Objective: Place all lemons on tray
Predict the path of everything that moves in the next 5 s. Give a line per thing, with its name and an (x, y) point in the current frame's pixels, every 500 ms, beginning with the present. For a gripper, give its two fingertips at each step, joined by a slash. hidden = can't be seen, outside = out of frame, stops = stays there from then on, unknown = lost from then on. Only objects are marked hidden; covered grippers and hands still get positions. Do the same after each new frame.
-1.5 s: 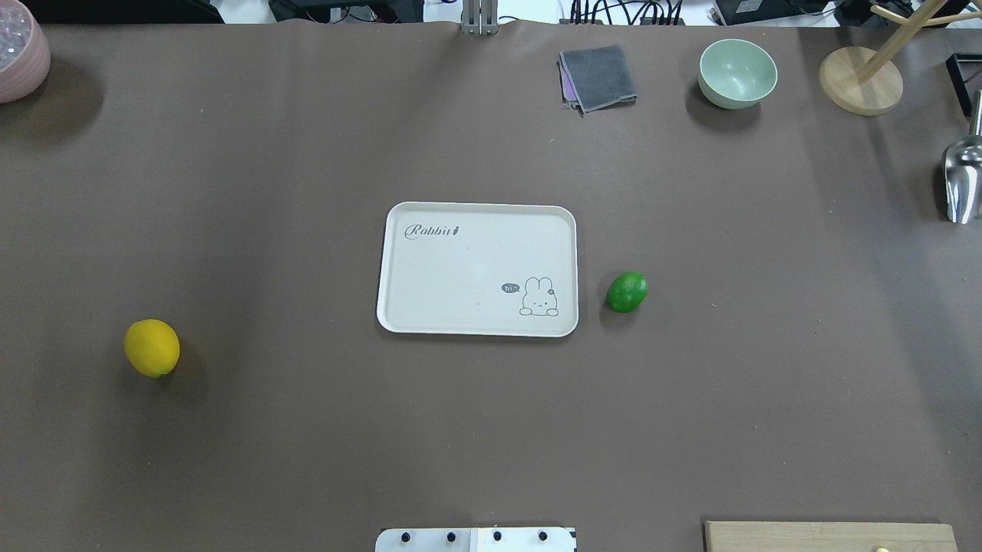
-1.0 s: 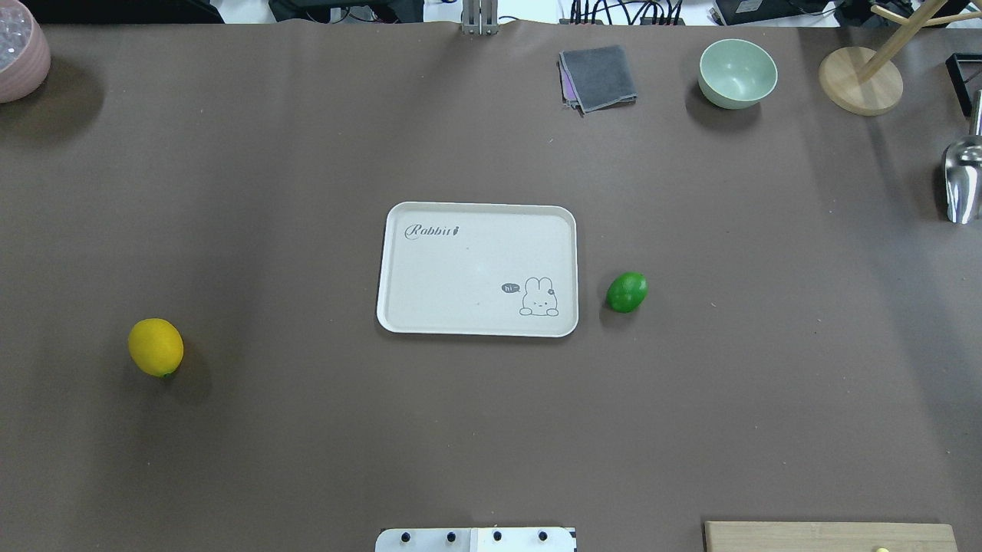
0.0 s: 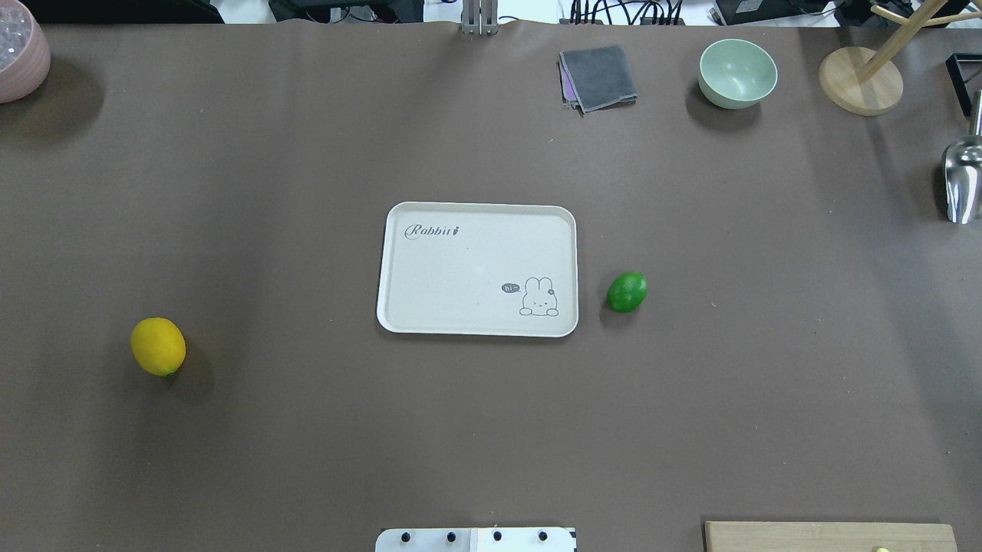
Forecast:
robot's left gripper: outside outside outside outside outside outside outside outside outside/(42, 142) outside/(55, 149) (10, 170)/(66, 155)
robot's right gripper: outside outside outside outside outside (960, 188)/outside (822, 191)/(879, 190) (696, 221)/(754, 231) (647, 260)/(704, 277) (614, 265)/(670, 286) (608, 269)/(661, 290)

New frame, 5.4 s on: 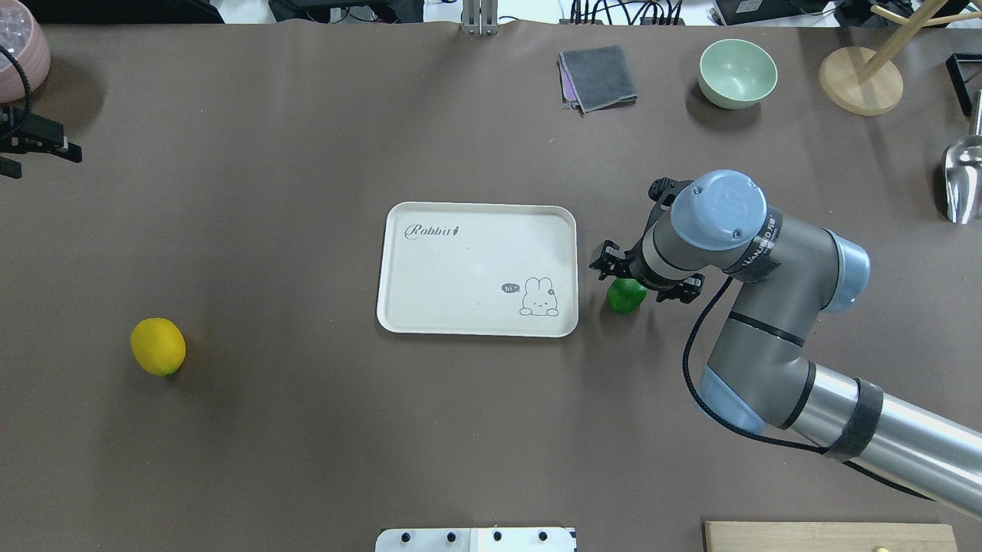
yellow lemon: (158, 347) (158, 347) (158, 347) (158, 347) (158, 347) (158, 347) (158, 347) (158, 347) (162, 344) (173, 316) (292, 256)
green lime: (626, 291) (625, 287) (624, 258) (624, 226) (623, 206) (621, 204) (620, 204) (620, 203) (620, 202) (612, 200) (597, 207)
robot's left gripper: (20, 171)/(76, 156) (29, 175)/(85, 161) (74, 187)/(129, 168) (106, 224)/(163, 204) (84, 284)/(143, 260) (111, 318)/(166, 289) (124, 340)/(179, 311) (130, 354)/(185, 326) (147, 357)/(185, 338) (158, 322)/(196, 303) (276, 267)/(312, 252)
robot's right gripper: (606, 275)/(658, 295) (610, 277)/(647, 291) (624, 241)/(655, 254) (619, 205)/(651, 220) (606, 190)/(639, 206) (605, 190)/(637, 205) (605, 190)/(637, 205) (605, 189)/(637, 204) (604, 188)/(636, 203) (596, 187)/(629, 202) (580, 193)/(613, 205)

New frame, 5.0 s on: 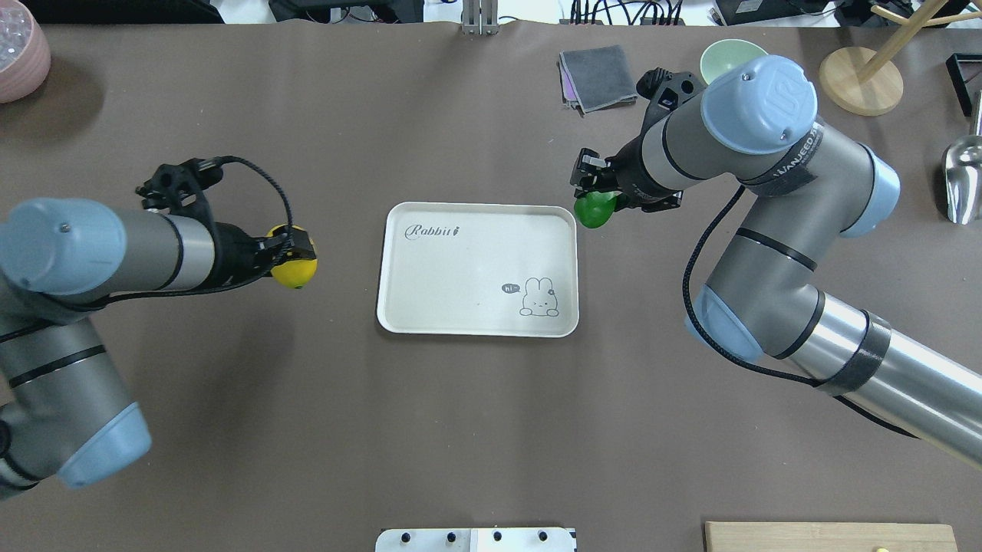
yellow lemon: (292, 256) (338, 246) (385, 236) (413, 236) (420, 252) (427, 263) stops
green lime: (597, 207) (575, 228) (553, 249) (537, 263) stops
robot's left gripper: (274, 268)/(310, 253) (365, 235)/(401, 222) (388, 236)/(424, 224) (396, 244)/(433, 231) (405, 259)/(440, 249) (412, 273)/(449, 263) (391, 248)/(446, 238) (321, 181)/(381, 180) (200, 144)/(261, 153) (89, 164)/(150, 176) outside
robot's right gripper: (580, 193)/(613, 205) (553, 207)/(585, 216) (537, 236)/(568, 243) (523, 254)/(554, 260) (506, 241)/(557, 252) (504, 204)/(558, 218) (521, 174)/(575, 192) (581, 149)/(634, 161) (682, 142)/(732, 144) (798, 128)/(846, 129) (906, 171)/(954, 167)

